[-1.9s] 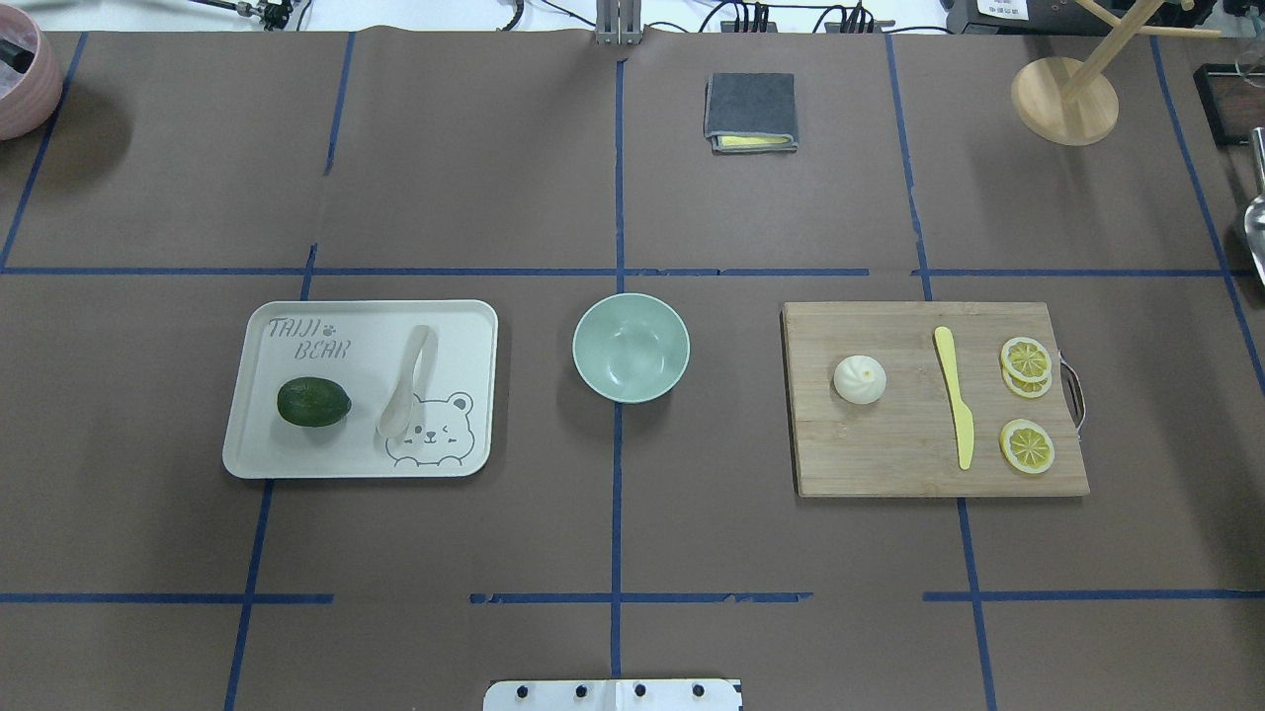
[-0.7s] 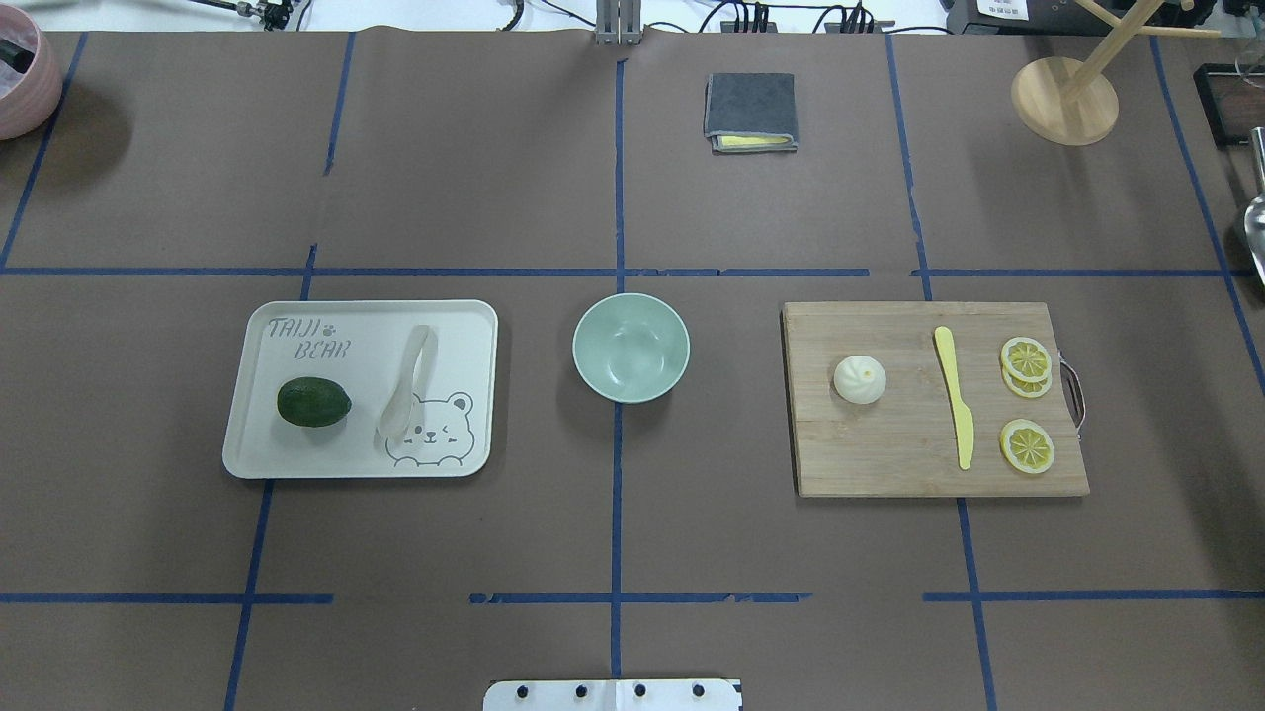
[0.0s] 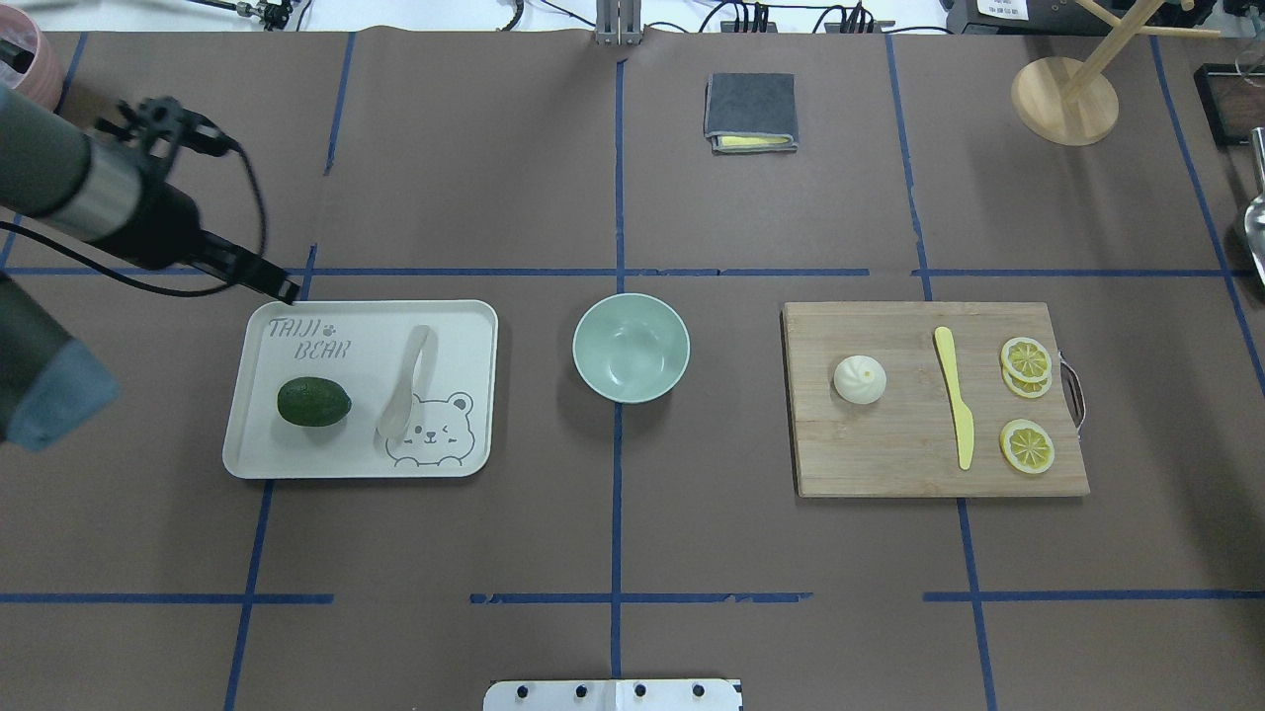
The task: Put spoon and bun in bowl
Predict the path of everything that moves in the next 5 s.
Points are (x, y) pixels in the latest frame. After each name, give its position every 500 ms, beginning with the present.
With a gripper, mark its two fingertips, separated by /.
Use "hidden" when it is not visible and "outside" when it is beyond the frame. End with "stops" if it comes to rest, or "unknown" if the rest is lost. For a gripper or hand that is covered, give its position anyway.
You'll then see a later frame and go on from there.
white soup spoon: (403, 385) (403, 385) (403, 385) (403, 385) (400, 388) (437, 374) (567, 339) (617, 333) (639, 332) stops
robot's left gripper: (226, 270)/(285, 295) (359, 322)/(422, 344) (372, 338)/(431, 360) (381, 349)/(432, 369) (411, 364)/(415, 366) (451, 353)/(456, 354) (577, 316)/(582, 316) (632, 297)/(638, 297) (608, 301)/(666, 308) (517, 278)/(572, 285) (323, 204)/(378, 225)
robot's right gripper: outside outside outside outside outside outside outside outside outside (1188, 305)/(1254, 307) (989, 309)/(1060, 318)

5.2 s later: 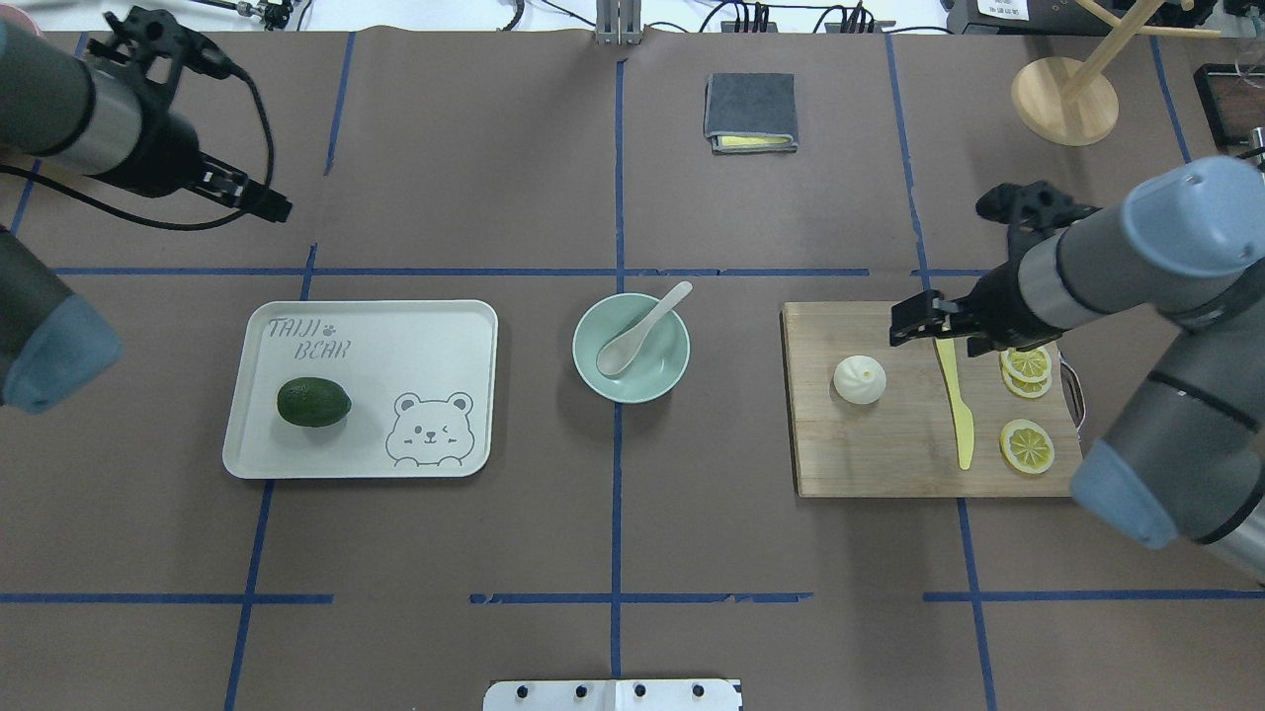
white round bun: (858, 379) (858, 379) (858, 379) (858, 379) (856, 378) (837, 368) (714, 335) (652, 339) (631, 350) (642, 364) (624, 372)
robot's left gripper: (229, 185)/(287, 212) (173, 173)/(235, 207) (174, 173)/(236, 207) (176, 173)/(239, 208) (176, 173)/(240, 208) (175, 173)/(239, 208) (163, 171)/(228, 207) (160, 170)/(228, 207) (158, 169)/(228, 207) (159, 169)/(229, 207) (149, 177)/(219, 215)
robot's right gripper: (898, 338)/(969, 348) (834, 381)/(906, 387) (819, 384)/(892, 389) (827, 383)/(897, 387) (839, 380)/(885, 382) (832, 368)/(843, 369) (690, 330)/(701, 333) (619, 331)/(627, 333) (602, 331)/(641, 343) (585, 323)/(660, 347) (613, 318)/(688, 344)

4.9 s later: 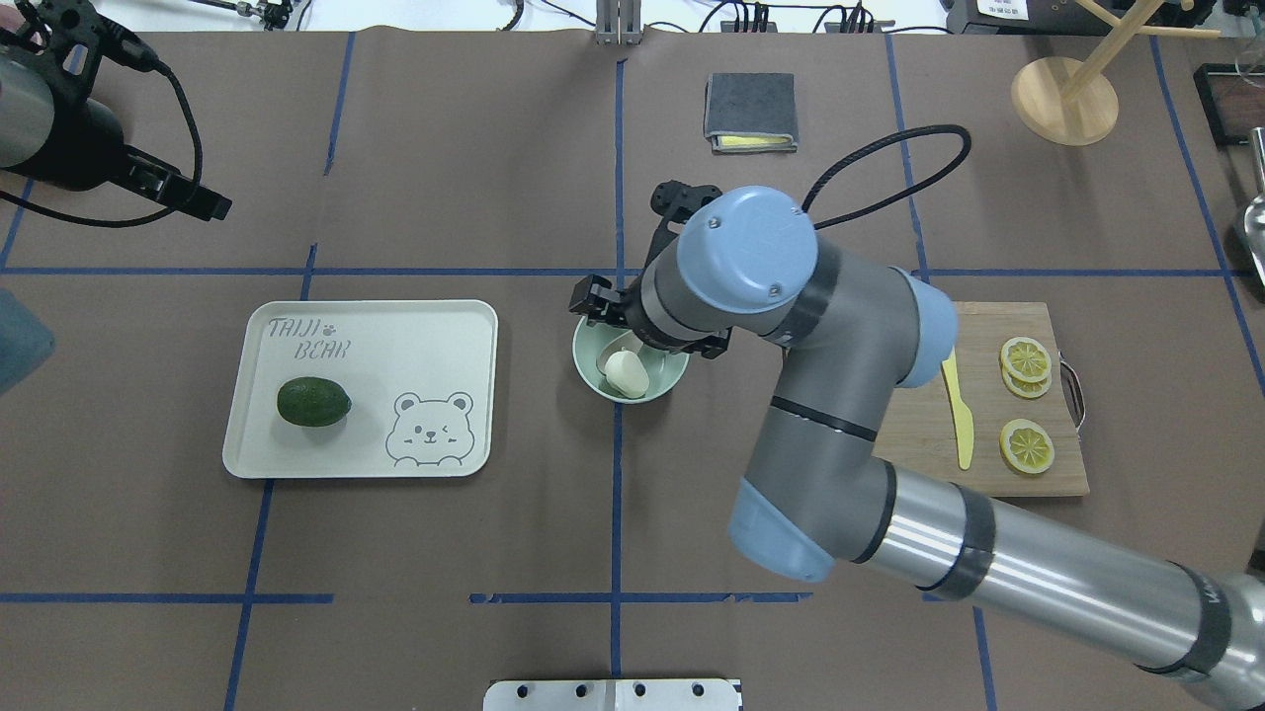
robot's left gripper: (153, 173)/(223, 211) (84, 173)/(151, 220) outside/(17, 191) outside outside outside outside outside stops
robot's right gripper: (600, 320)/(675, 345) (790, 294)/(866, 316) (1049, 275)/(1127, 277) outside outside outside outside outside outside outside outside

